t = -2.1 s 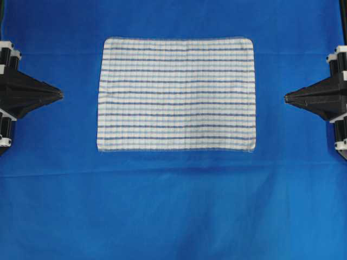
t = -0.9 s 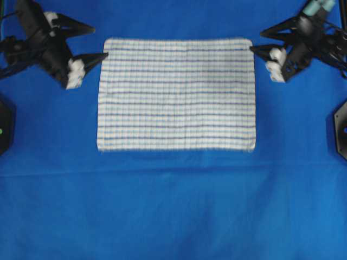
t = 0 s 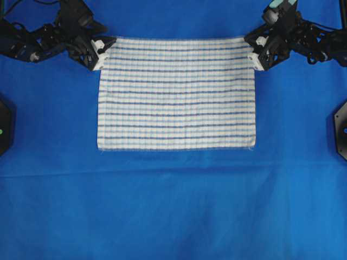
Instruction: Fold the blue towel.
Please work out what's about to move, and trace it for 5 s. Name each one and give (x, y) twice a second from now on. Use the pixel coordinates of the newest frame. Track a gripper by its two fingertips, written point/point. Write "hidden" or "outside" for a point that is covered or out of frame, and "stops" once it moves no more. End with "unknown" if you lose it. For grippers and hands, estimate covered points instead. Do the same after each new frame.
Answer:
blue and white striped towel: (177, 94) (177, 93) (176, 89) (177, 96) (177, 111) (177, 119) stops
robot's left gripper: (108, 31)/(115, 40) (111, 38)/(112, 40) (108, 27)/(110, 30) (110, 48)/(112, 51) (105, 90)/(106, 93) (106, 122)/(106, 126) (109, 126)/(109, 129) (110, 106)/(110, 138) (106, 85)/(110, 113) (110, 85)/(116, 110) (107, 81)/(112, 98)
robot's right gripper: (246, 41)/(254, 32) (245, 40)/(252, 32) (246, 34)/(253, 25) (252, 49)/(259, 40) (257, 90)/(261, 79) (256, 118)/(259, 106) (250, 126)/(253, 115) (244, 132)/(251, 106) (247, 104)/(258, 80) (241, 101)/(253, 79) (242, 98)/(251, 81)

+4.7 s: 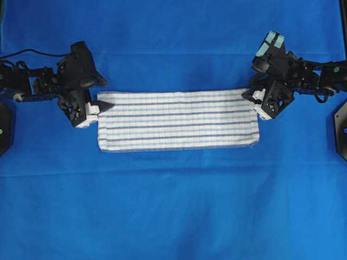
blue and white striped towel: (178, 120) (178, 120) (179, 118) (182, 104) (184, 86) (191, 83) (198, 79) (204, 79) (227, 86) (238, 94) (219, 101)
robot's left gripper: (107, 82)/(114, 106) (106, 90)/(107, 94) (107, 93)/(108, 95) (106, 80)/(107, 83) (101, 83)/(101, 86) (131, 120)/(131, 123) (185, 158)/(184, 161) (211, 162)/(211, 165) (244, 169)/(244, 172) (255, 175)/(254, 178) (207, 174)/(207, 177)
robot's right gripper: (241, 100)/(253, 79) (245, 94)/(249, 85) (245, 93)/(249, 84) (252, 78)/(257, 68) (259, 71)/(264, 60) (244, 48)/(250, 39) (215, 7)/outside outside (226, 6)/outside (236, 17)/(243, 7) (193, 24)/(198, 15)

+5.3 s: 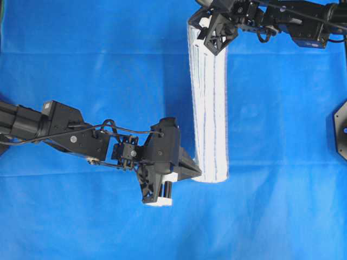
blue and white striped towel: (209, 101) (201, 100) (196, 100) (196, 100) (196, 100) (196, 100) (196, 100) (196, 99) (196, 98) (196, 97) (196, 95)
robot's left gripper: (201, 174)/(201, 177) (202, 165)/(200, 187) (194, 131)/(191, 155) (145, 61)/(147, 86) (124, 56)/(127, 81) (132, 43)/(138, 75) (167, 10)/(181, 41) (177, 8)/(192, 34) (184, 20)/(190, 29) (186, 25)/(188, 27) (186, 18)/(188, 20)
robot's right gripper: (188, 24)/(194, 14) (188, 25)/(197, 9) (192, 30)/(203, 2) (227, 62)/(236, 31) (242, 78)/(249, 48) (238, 75)/(248, 39) (225, 36)/(243, 9) (223, 40)/(241, 17) (219, 35)/(233, 19) (223, 33)/(230, 25) (225, 26)/(233, 18)

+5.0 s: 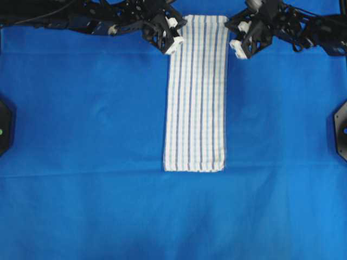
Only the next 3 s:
blue and white striped towel: (196, 95) (196, 103) (196, 122) (195, 131) stops
robot's left gripper: (186, 18)/(188, 20) (185, 38)/(186, 41) (184, 102)/(185, 105) (180, 138)/(180, 141) (180, 147)/(180, 151) (181, 137)/(180, 155) (167, 127)/(165, 150)
robot's right gripper: (226, 26)/(233, 18) (226, 43)/(233, 33) (228, 98)/(231, 87) (226, 137)/(227, 125) (221, 145)/(223, 133) (216, 152)/(217, 137) (225, 162)/(225, 131)

